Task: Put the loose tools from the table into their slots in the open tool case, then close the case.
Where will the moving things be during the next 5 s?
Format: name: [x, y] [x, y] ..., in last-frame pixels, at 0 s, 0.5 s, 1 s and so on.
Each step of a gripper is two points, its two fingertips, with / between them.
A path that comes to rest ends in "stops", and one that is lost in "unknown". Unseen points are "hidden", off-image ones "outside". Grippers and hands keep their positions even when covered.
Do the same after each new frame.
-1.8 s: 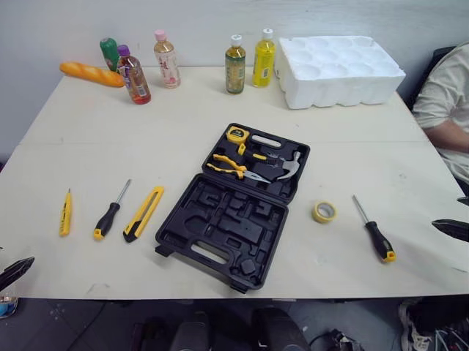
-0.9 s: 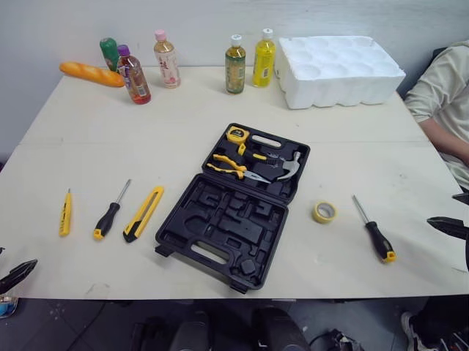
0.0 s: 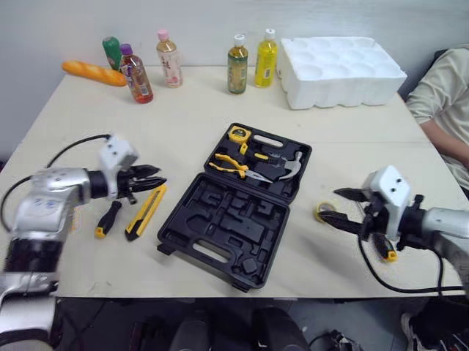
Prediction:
black tool case: [234, 208] [234, 208] [238, 210] [242, 212] stops
left gripper: [161, 169]/[167, 180] [198, 169]/[197, 173] [197, 180]/[195, 184] [195, 190]/[194, 195] [151, 205]/[155, 213] [49, 231]/[62, 239] [0, 242]/[28, 251] [27, 224]/[57, 233] [86, 219]/[117, 225] [95, 219]/[124, 227] [103, 215]/[114, 218]
right gripper: [333, 192]/[317, 214] [300, 211]/[298, 214] [295, 202]/[295, 206] [290, 194]/[292, 198] [328, 194]/[323, 207] [418, 198]/[398, 220] [464, 199]/[438, 222] [440, 187]/[417, 212] [293, 163]/[292, 208] [247, 179]/[250, 226] [245, 175]/[247, 222]

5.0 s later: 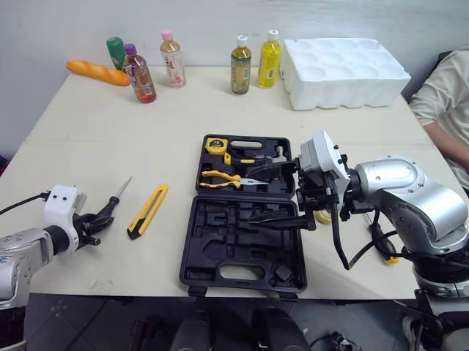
black and yellow flathead screwdriver: [111, 206] [190, 189] [228, 207] [230, 203] [232, 204] [234, 205] [235, 205] [235, 207] [230, 209] stops
yellow voltage tester pen: hidden hidden hidden [66, 214] [70, 210] [74, 206] [76, 207] [79, 208] [74, 213] stops
left gripper: [103, 215]/[114, 218] [181, 186]/[184, 199] [211, 199]/[210, 211] [215, 195]/[214, 207] [227, 198]/[226, 205] [237, 201]/[236, 204] [238, 202]/[237, 205] [240, 204]/[238, 207] [211, 199]/[212, 208] [122, 212]/[136, 223] [29, 237]/[59, 246]
right gripper: [245, 175]/[247, 222] [278, 193]/[273, 232] [299, 208]/[285, 241] [299, 211]/[284, 243] [296, 205]/[281, 238] [294, 200]/[279, 234] [296, 203]/[281, 235] [298, 205]/[283, 235] [330, 199]/[313, 228] [399, 200]/[375, 225] [468, 204]/[440, 226]

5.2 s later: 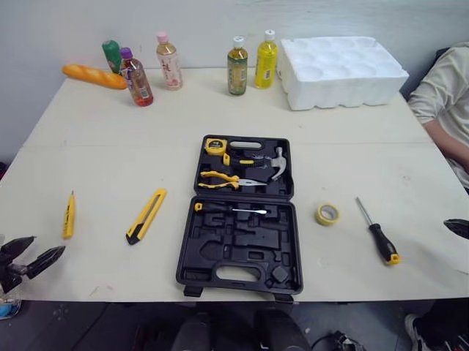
black and yellow Phillips screwdriver: [375, 232] [375, 232] [382, 234] [343, 222] [305, 210] [260, 214] [254, 214] [256, 217] [257, 218] [259, 221] [257, 224]
left gripper: [36, 236]/[66, 246] [205, 181]/[213, 215] [265, 195]/[260, 238] [240, 200]/[234, 238] [215, 205]/[209, 238] [196, 198]/[198, 230] [202, 192]/[203, 224] [220, 196]/[219, 231] [227, 198]/[225, 233] [229, 198]/[227, 233] [215, 199]/[217, 231]
right gripper: [468, 202]/[443, 222] [407, 213]/[374, 227] [400, 240]/[369, 248] [361, 224]/[346, 236] [322, 208]/[322, 224] [267, 208]/[265, 220] [262, 208]/[260, 220] [255, 186]/[249, 213] [251, 208]/[250, 213] [254, 211]/[253, 216] [271, 210]/[268, 217]

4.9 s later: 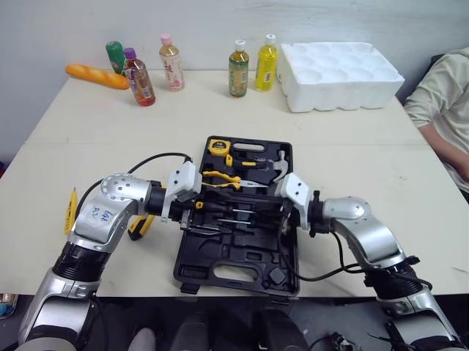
yellow voltage tester pen: [73, 213] [73, 213] [73, 213] [73, 213] [73, 213] [73, 213] [73, 213] [112, 208] [179, 201] [206, 212] [223, 227]
left gripper: [232, 197]/[231, 232] [151, 206]/[162, 230] [70, 216]/[94, 228] [63, 219]/[92, 228] [106, 217]/[134, 230] [73, 221]/[105, 221] [54, 223]/[88, 217] [98, 214]/[121, 215] [168, 200]/[174, 210] [195, 206]/[197, 219] [213, 217]/[213, 231]
right gripper: [256, 212]/[255, 217] [330, 202]/[321, 215] [405, 192]/[386, 212] [397, 185]/[381, 214] [336, 181]/[327, 218] [292, 176]/[285, 217] [275, 173]/[271, 215] [281, 180]/[277, 222] [292, 193]/[286, 233] [297, 205]/[288, 244] [300, 216]/[289, 254]

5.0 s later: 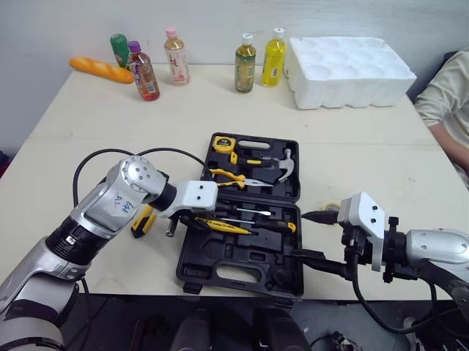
yellow utility knife: [150, 212] [150, 212] [150, 212] [150, 212] [150, 212] [150, 212] [150, 212] [151, 211] [153, 208] [166, 212] [227, 243]
left gripper: [213, 217]/[213, 231] [223, 220]/[221, 228] [230, 223]/[228, 228] [229, 226]/[228, 230] [179, 202]/[187, 218] [95, 191]/[116, 209] [88, 203]/[114, 217] [127, 213]/[151, 226] [136, 209]/[154, 221] [152, 213]/[162, 225] [212, 233]/[211, 255]
right gripper: [300, 216]/[289, 254] [299, 213]/[288, 251] [295, 211]/[285, 249] [295, 209]/[286, 248] [349, 201]/[333, 232] [418, 203]/[394, 226] [387, 202]/[365, 228] [303, 193]/[291, 231] [262, 190]/[258, 233] [262, 186]/[258, 229] [296, 208]/[293, 249]

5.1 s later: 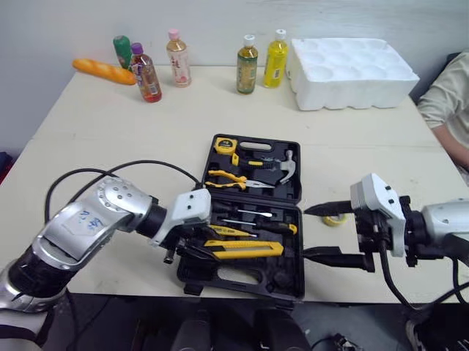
left gripper: [224, 237]/[221, 261] [231, 239]/[229, 258] [238, 241]/[236, 254] [241, 245]/[239, 253] [237, 251]/[236, 255] [215, 240]/[216, 249] [144, 201]/[150, 230] [182, 183]/[185, 217] [220, 165]/[221, 204] [253, 167]/[253, 211] [264, 169]/[261, 215]
right gripper: [303, 212]/[300, 253] [304, 218]/[300, 259] [306, 224]/[300, 265] [306, 228]/[299, 269] [304, 229]/[296, 270] [324, 229]/[314, 267] [397, 215]/[379, 248] [383, 199]/[372, 233] [370, 182]/[364, 218] [344, 198]/[350, 231] [328, 205]/[334, 235]

